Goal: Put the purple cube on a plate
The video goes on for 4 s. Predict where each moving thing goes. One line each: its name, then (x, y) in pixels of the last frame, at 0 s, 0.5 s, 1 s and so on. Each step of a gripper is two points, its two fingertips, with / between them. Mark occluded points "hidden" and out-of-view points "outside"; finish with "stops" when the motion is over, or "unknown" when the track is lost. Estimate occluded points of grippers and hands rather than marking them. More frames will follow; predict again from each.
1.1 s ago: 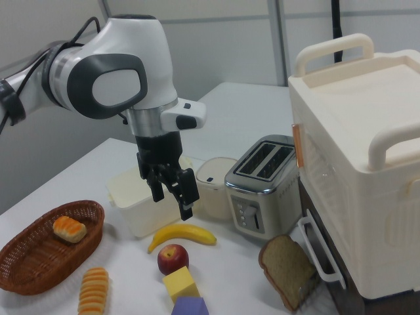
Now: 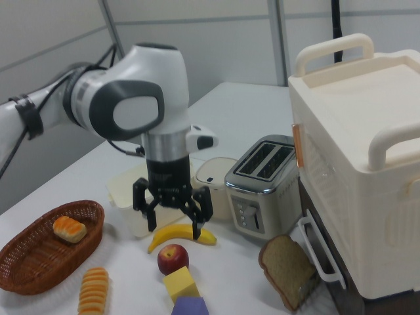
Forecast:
gripper: (195, 238)/(155, 231) (199, 276)/(158, 271) (206, 311)/(166, 308) outside/(165, 313) outside (206, 311)/(181, 310) outside outside outside

